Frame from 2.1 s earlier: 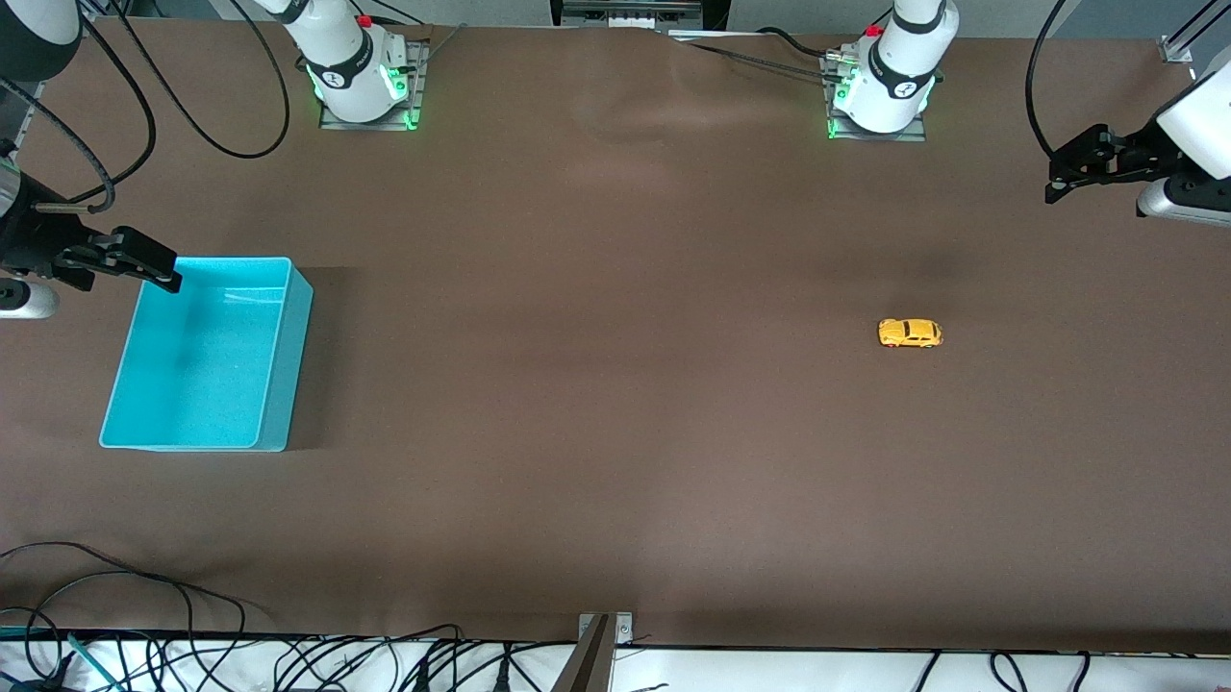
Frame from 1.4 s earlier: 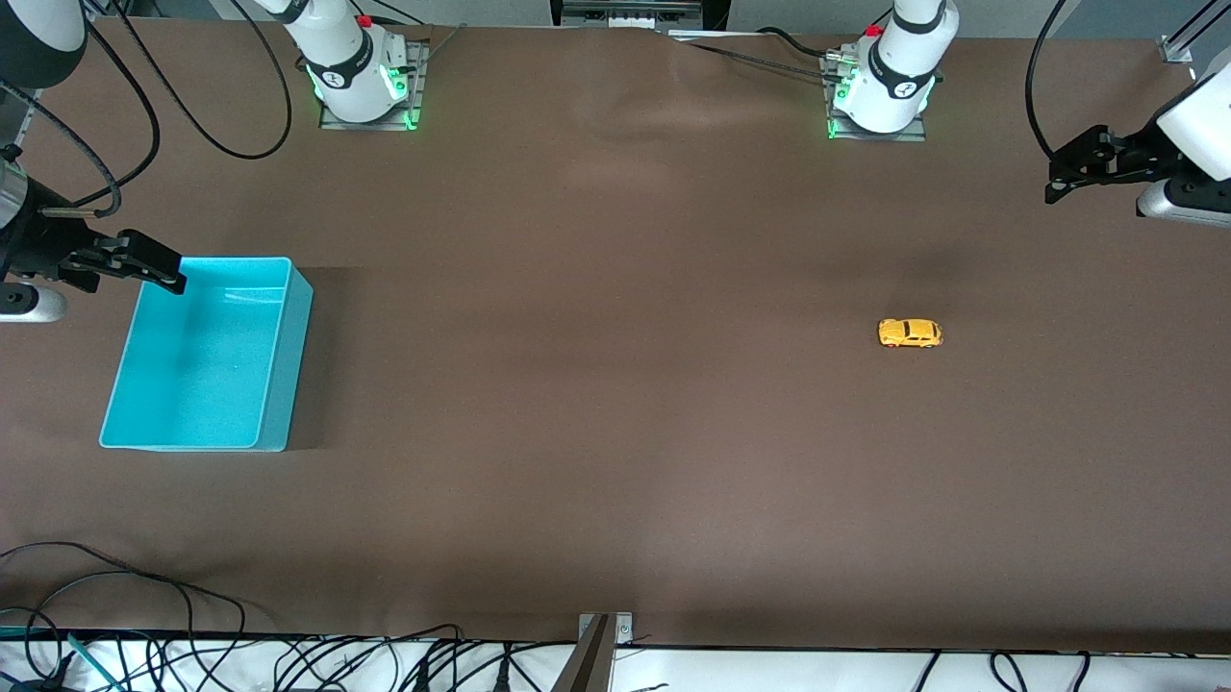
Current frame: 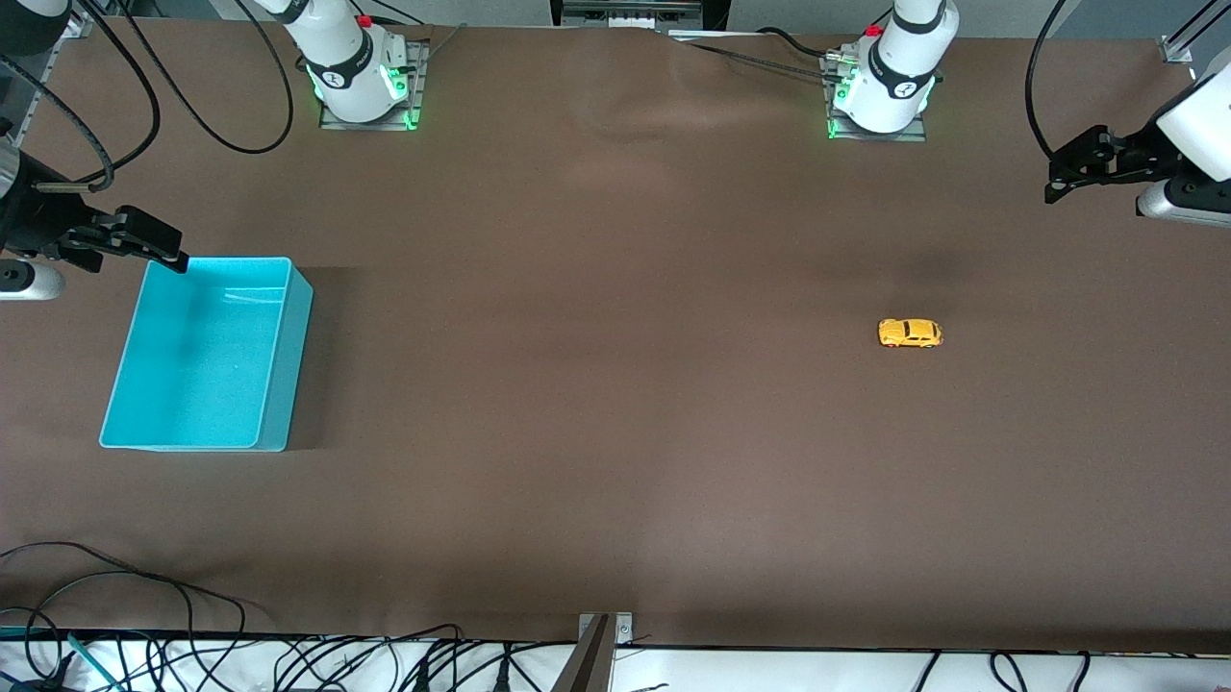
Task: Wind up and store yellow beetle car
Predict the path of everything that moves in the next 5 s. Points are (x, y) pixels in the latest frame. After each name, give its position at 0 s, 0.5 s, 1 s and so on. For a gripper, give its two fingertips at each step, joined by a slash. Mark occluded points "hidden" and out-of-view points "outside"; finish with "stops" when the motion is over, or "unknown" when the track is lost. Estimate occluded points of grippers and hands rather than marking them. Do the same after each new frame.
robot's left gripper: (1052, 194)/(1134, 206) (1052, 194)/(1134, 206) (1052, 194)/(1134, 206) (1052, 194)/(1134, 206) (1052, 194)/(1134, 206) (1052, 194)/(1134, 206) (1051, 194)/(1134, 206) (1041, 214)/(1121, 226) (1011, 250)/(1082, 260) (980, 293)/(1044, 300) (946, 309)/(1004, 316)

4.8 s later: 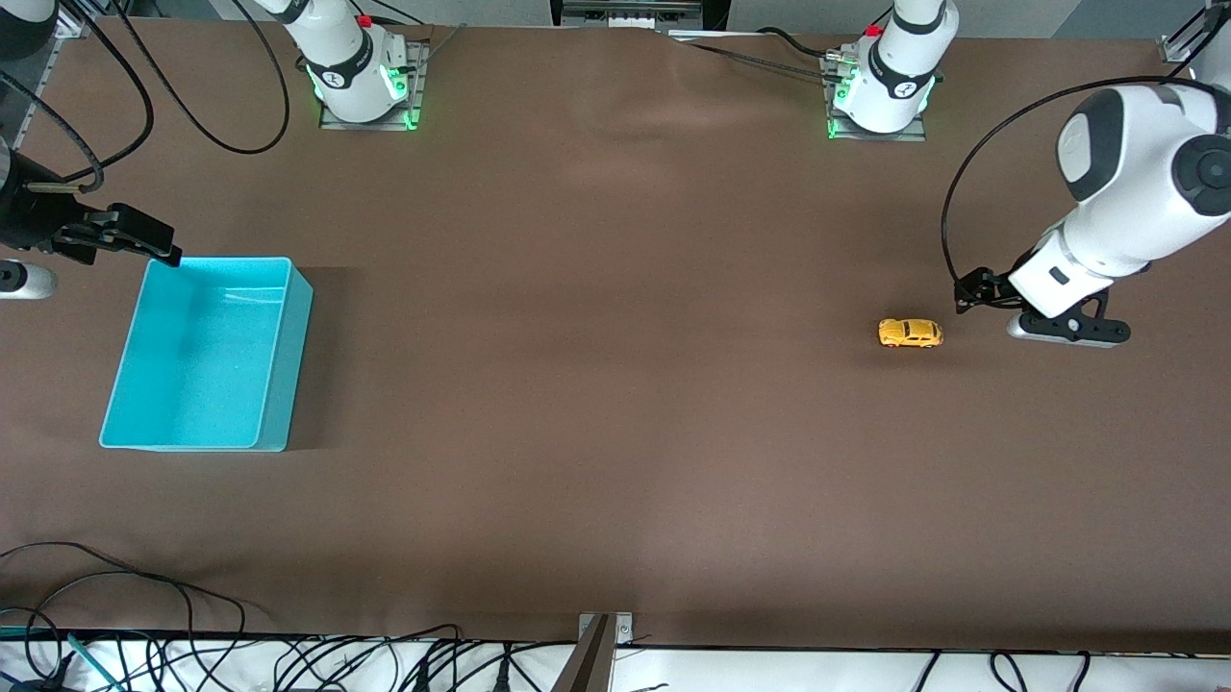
yellow beetle toy car: (910, 333) (910, 333) (910, 333) (910, 333) (910, 333) (910, 333) (910, 337) (916, 338) (941, 338) (976, 338) (1006, 338)
robot's left gripper: (960, 306)/(1021, 313) (935, 302)/(991, 311) (922, 291)/(964, 326) (920, 303)/(938, 350) (918, 309)/(920, 356) (914, 317)/(915, 355) (914, 326)/(914, 348) (917, 326)/(917, 348) (937, 327)/(939, 349) (985, 328)/(986, 350) (1019, 327)/(1021, 349)

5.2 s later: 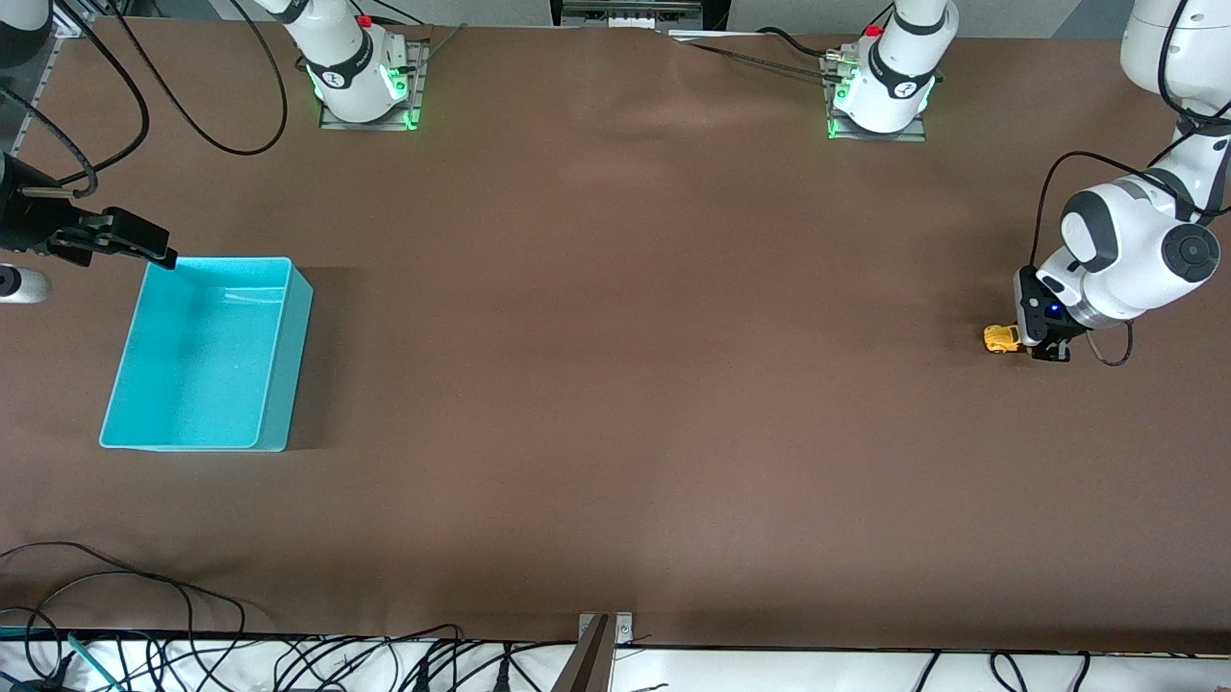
yellow beetle toy car: (1016, 338) (989, 336) (829, 340) (552, 348) (367, 356) (344, 359) stops
robot's left gripper: (1019, 328)/(1021, 349) (1009, 319)/(1013, 356) (1009, 317)/(1015, 363) (1022, 322)/(1031, 369) (1061, 313)/(1074, 363) (1087, 291)/(1109, 344) (1099, 244)/(1147, 300) (1120, 180)/(1182, 233) (1103, 153)/(1180, 190) (1086, 153)/(1169, 171) (1075, 149)/(1158, 162)
robot's right gripper: (92, 259)/(170, 261) (92, 259)/(170, 261) (92, 259)/(169, 261) (91, 259)/(169, 261) (96, 260)/(172, 261) (176, 287)/(246, 270) (255, 367)/(295, 315) (324, 399)/(332, 343) (339, 391)/(341, 338) stops

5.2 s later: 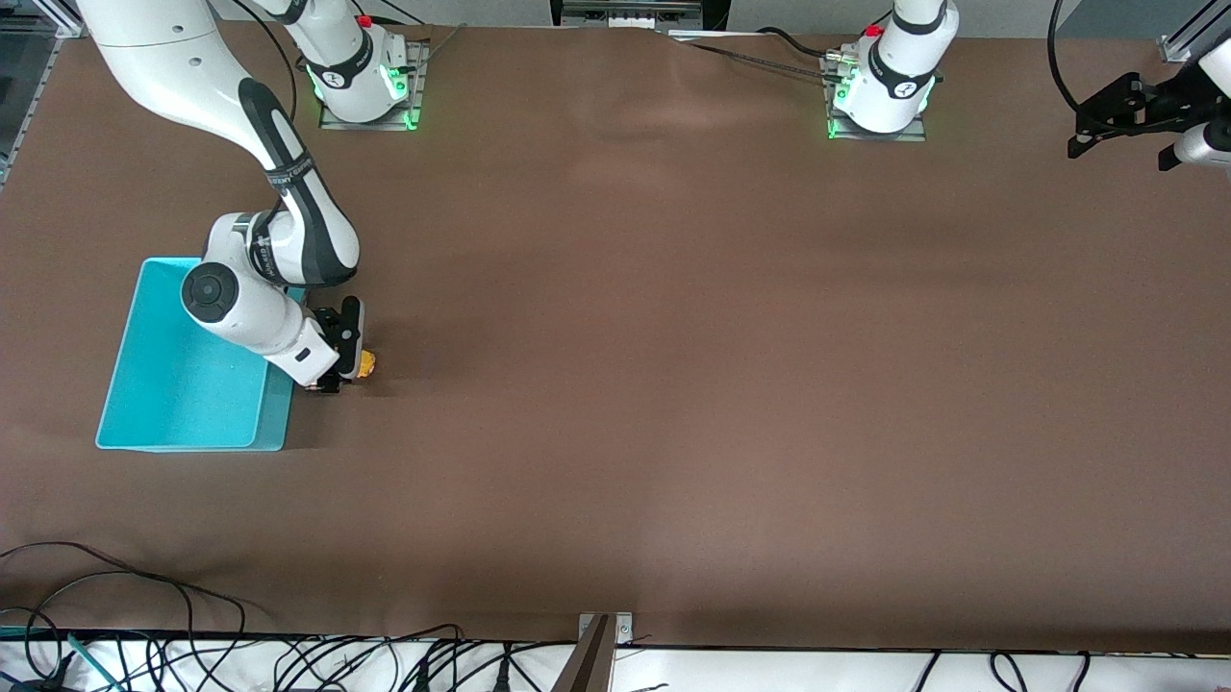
yellow beetle toy car: (344, 361) (313, 356) (281, 350) (245, 343) (221, 338) stops
robot's right gripper: (346, 383)/(349, 348) (339, 381)/(342, 357) (302, 364)/(313, 338) (217, 356)/(233, 332) (215, 352)/(230, 331) (221, 352)/(235, 331) (220, 352)/(235, 330) (194, 372)/(227, 332) (142, 362)/(195, 325) (130, 323)/(198, 302) (132, 274)/(203, 264)

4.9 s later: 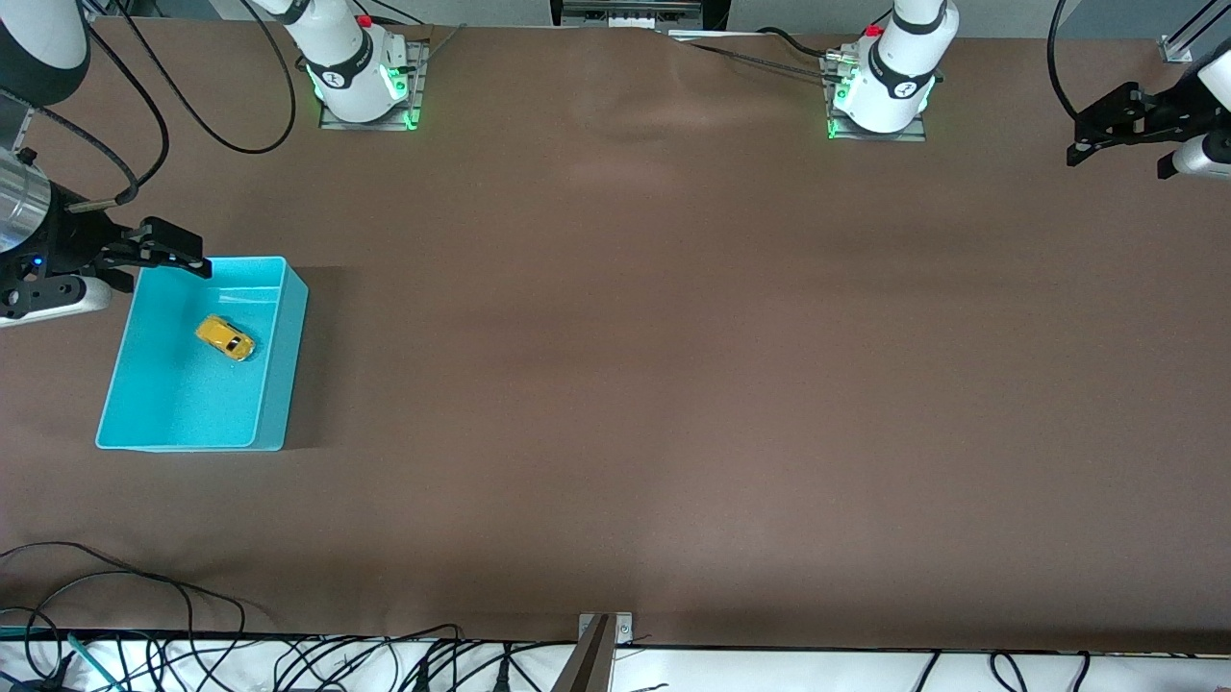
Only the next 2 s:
robot's right gripper: (135, 284)/(206, 270) (121, 263)/(193, 256) stops

